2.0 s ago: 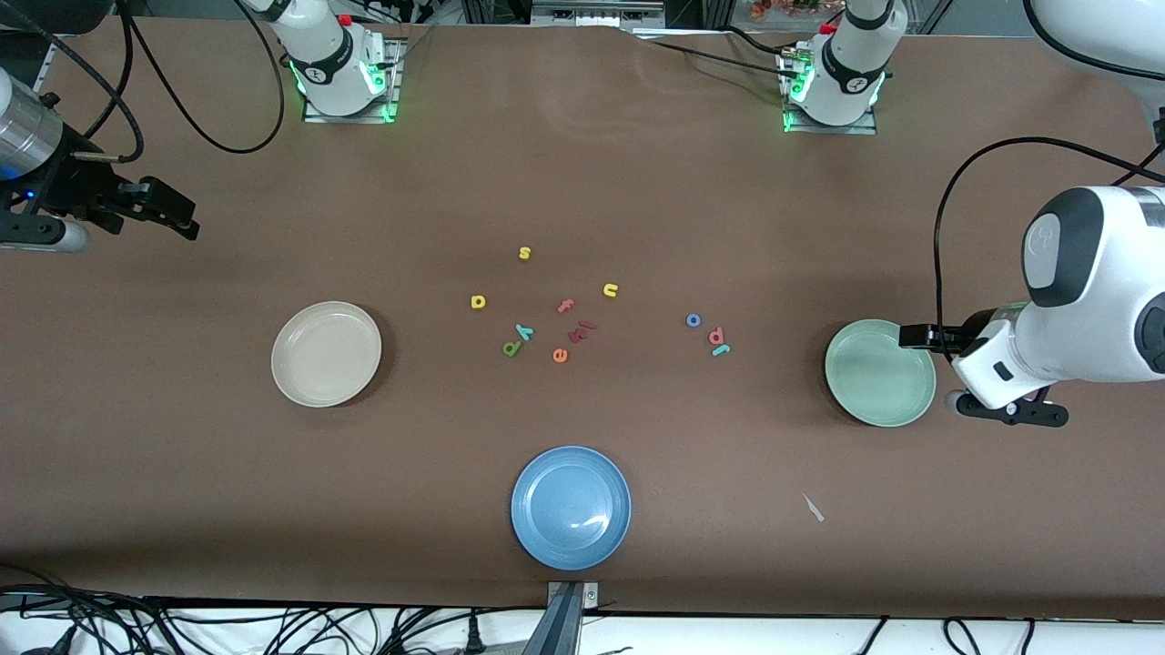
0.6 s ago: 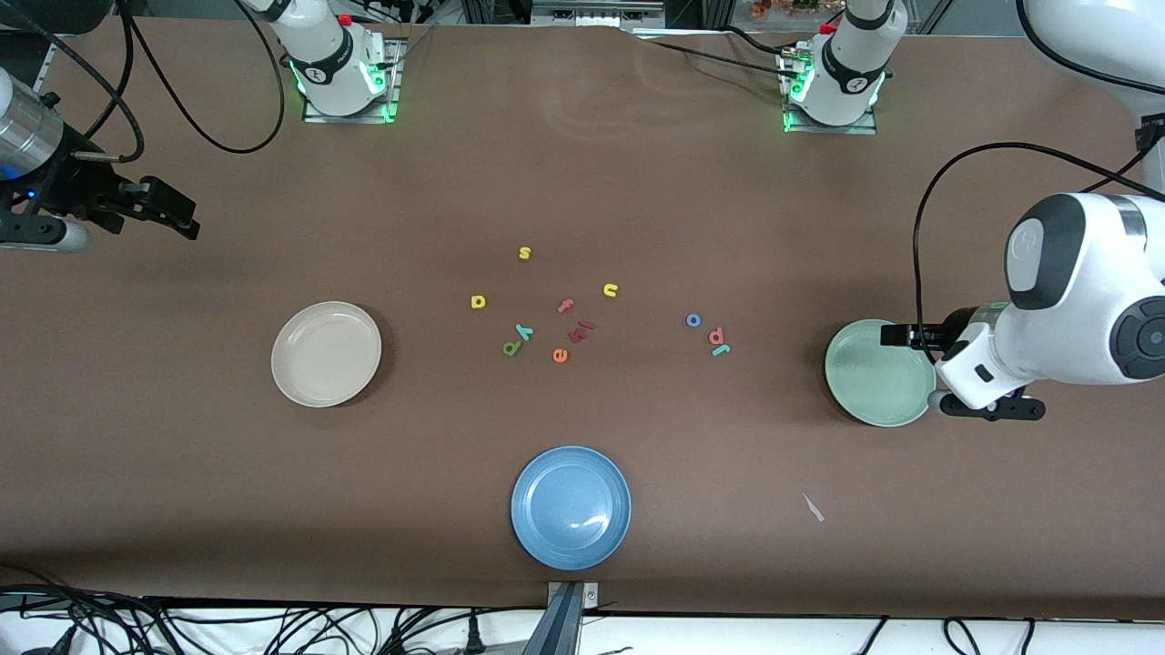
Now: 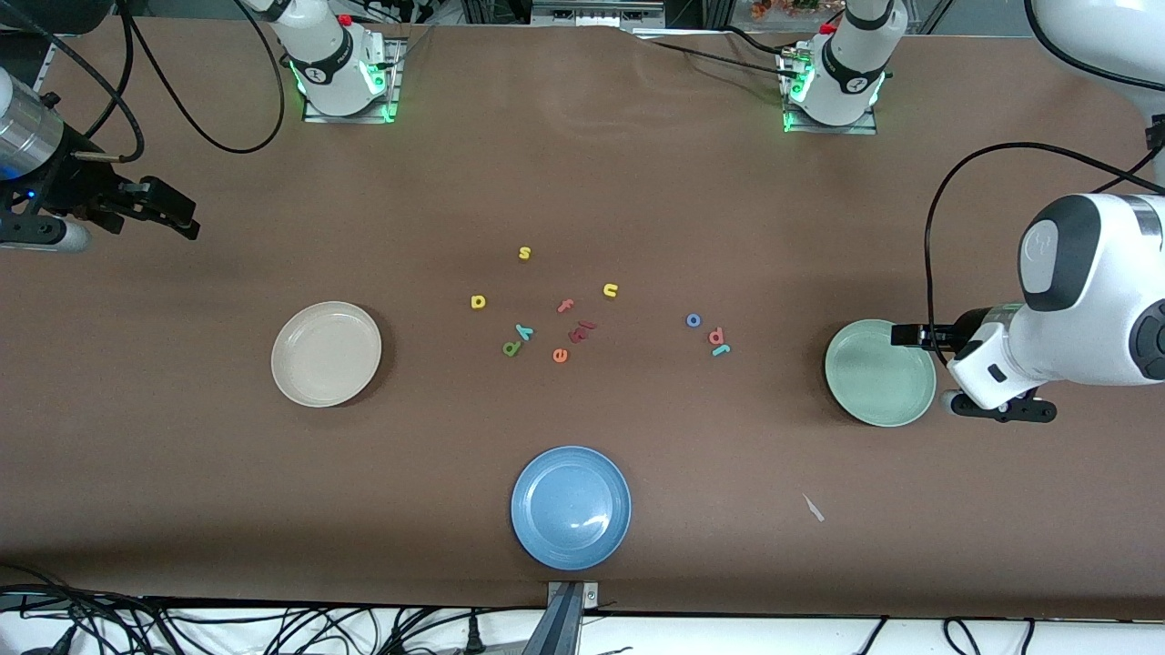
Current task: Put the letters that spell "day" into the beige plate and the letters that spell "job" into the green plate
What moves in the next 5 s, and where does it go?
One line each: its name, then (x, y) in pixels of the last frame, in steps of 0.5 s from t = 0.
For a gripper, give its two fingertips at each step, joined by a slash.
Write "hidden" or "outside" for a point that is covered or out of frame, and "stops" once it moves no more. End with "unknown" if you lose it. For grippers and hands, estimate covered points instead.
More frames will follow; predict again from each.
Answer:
robot's left gripper: (895, 338)/(953, 342) (922, 352)/(981, 355) (928, 352)/(988, 354) (930, 351)/(991, 354) (928, 351)/(990, 354) (928, 351)/(989, 354) (925, 351)/(986, 355) (924, 351)/(986, 355) (918, 351)/(979, 354) (827, 350)/(884, 339) (735, 345)/(784, 327)

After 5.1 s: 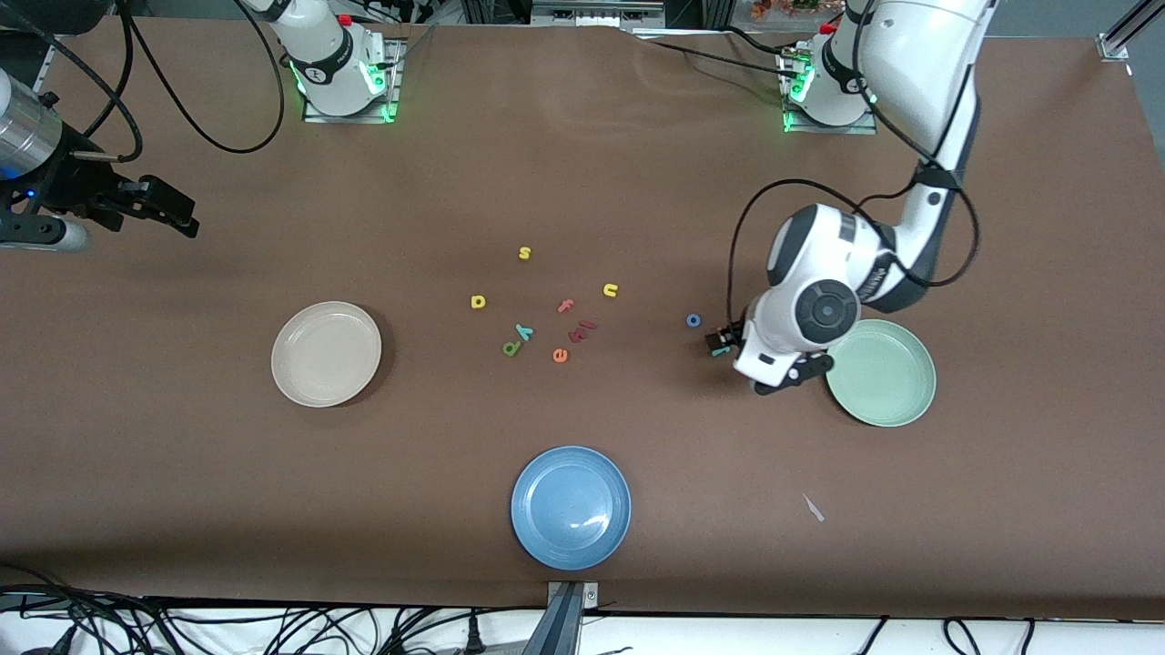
red letter b: hidden hidden hidden hidden hidden (737, 340) hidden hidden hidden hidden (856, 349)
robot's left gripper: (719, 340)/(766, 322) (701, 340)/(739, 324) (703, 344)/(733, 330) (701, 340)/(721, 329) (704, 337)/(715, 332) (793, 320)/(805, 314) (859, 333)/(871, 329) (850, 355)/(875, 348) (763, 369)/(800, 338) (727, 381)/(743, 338) (714, 368)/(721, 335)
robot's right gripper: (124, 226)/(193, 232) (151, 230)/(220, 233) (281, 281)/(343, 276) (373, 326)/(426, 337) (476, 327)/(507, 350) (499, 336)/(526, 359) (500, 339)/(526, 361) (505, 343)/(519, 356) (488, 353)/(499, 361) (391, 348)/(405, 355) (334, 339)/(349, 344)

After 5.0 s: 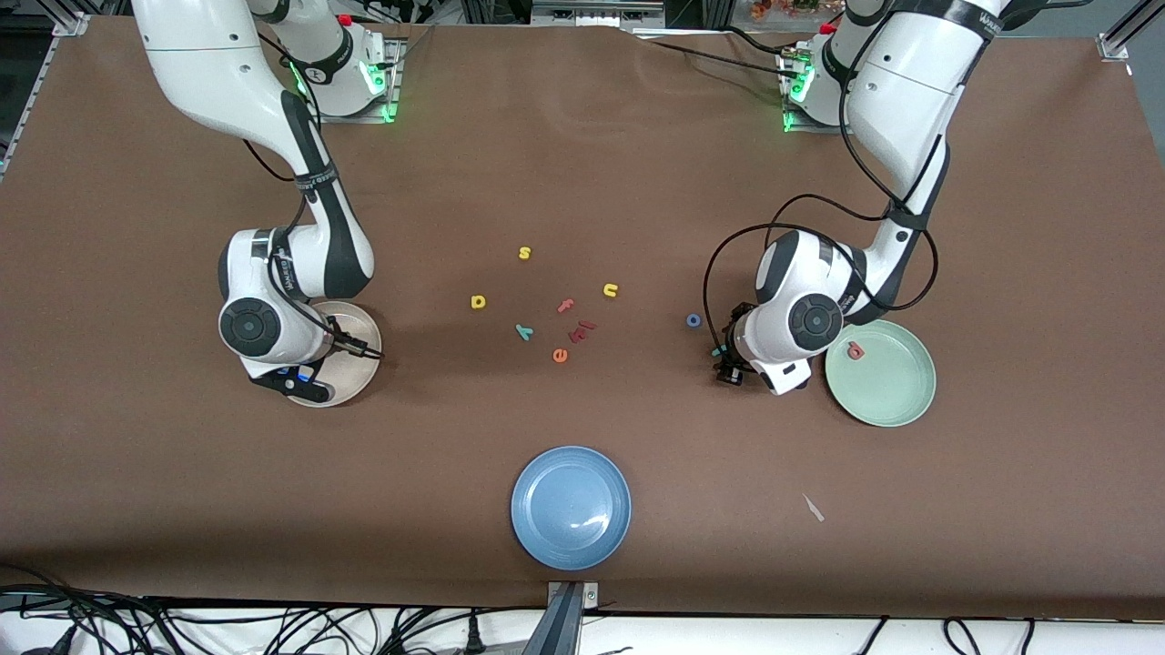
teal letter j: (721, 349) (721, 349) (745, 363) hidden hidden hidden (894, 348) stops
robot's left gripper: (714, 368)/(722, 335) (718, 363)/(721, 348) (746, 370)/(748, 365) (859, 352)/(863, 347) (903, 350)/(908, 347) (860, 361)/(894, 342) (724, 348)/(762, 317) (682, 339)/(713, 311) (681, 327)/(700, 310) (679, 326)/(691, 316) (699, 331)/(709, 323)
robot's right gripper: (334, 338)/(348, 343) (327, 325)/(373, 338) (417, 301)/(467, 301) (468, 311)/(515, 297) (513, 331)/(545, 319) (512, 344)/(540, 331) (522, 333)/(535, 328) (518, 333)/(530, 328) (441, 348)/(454, 344) (316, 358)/(330, 356) (306, 347)/(322, 345)

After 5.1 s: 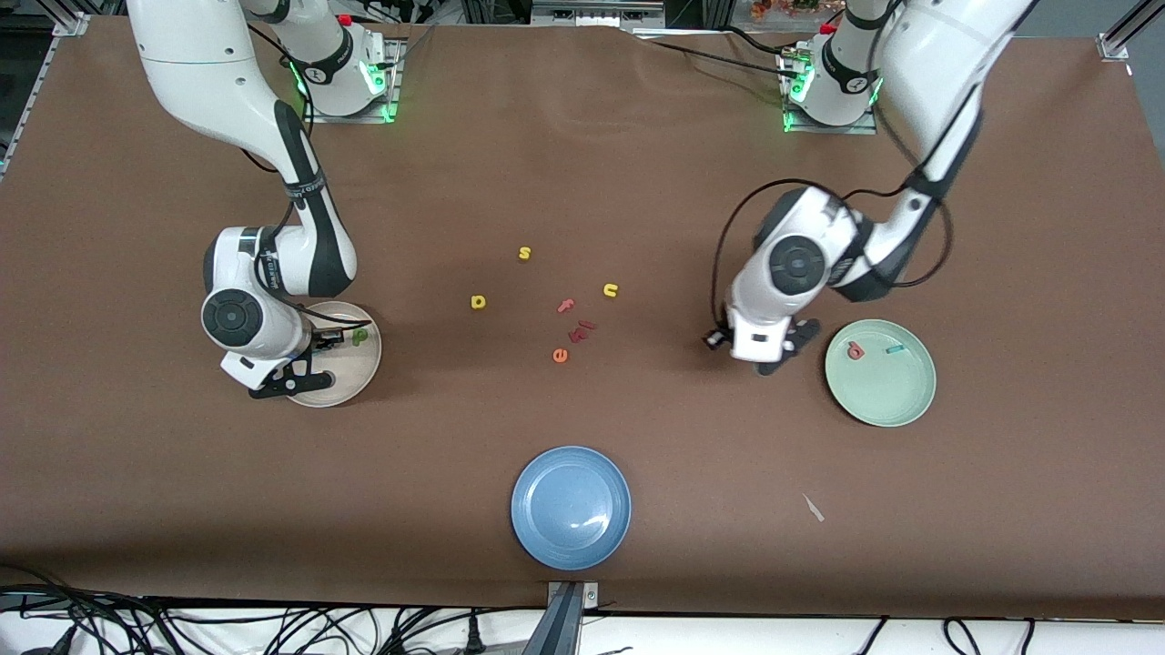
yellow letter a: (479, 302) (479, 302) (479, 302) hidden (465, 305) (403, 319) (340, 333) hidden (339, 333) stops
robot's left gripper: (718, 338)/(728, 329) (851, 354)/(862, 346) (860, 351)/(878, 340) (908, 360)/(957, 337) (975, 349)/(1038, 333) (992, 343)/(1058, 331) (993, 342)/(1059, 331) (995, 340)/(1063, 330) (989, 332)/(1056, 328) stops
robot's right gripper: (305, 348)/(326, 345) (331, 328)/(381, 328) (420, 301)/(465, 309) (451, 298)/(484, 305) (468, 300)/(488, 304) (458, 307)/(472, 310) (332, 334)/(348, 333) (316, 338)/(343, 337) (286, 327)/(341, 322) (240, 301)/(305, 294) (137, 281)/(207, 280)

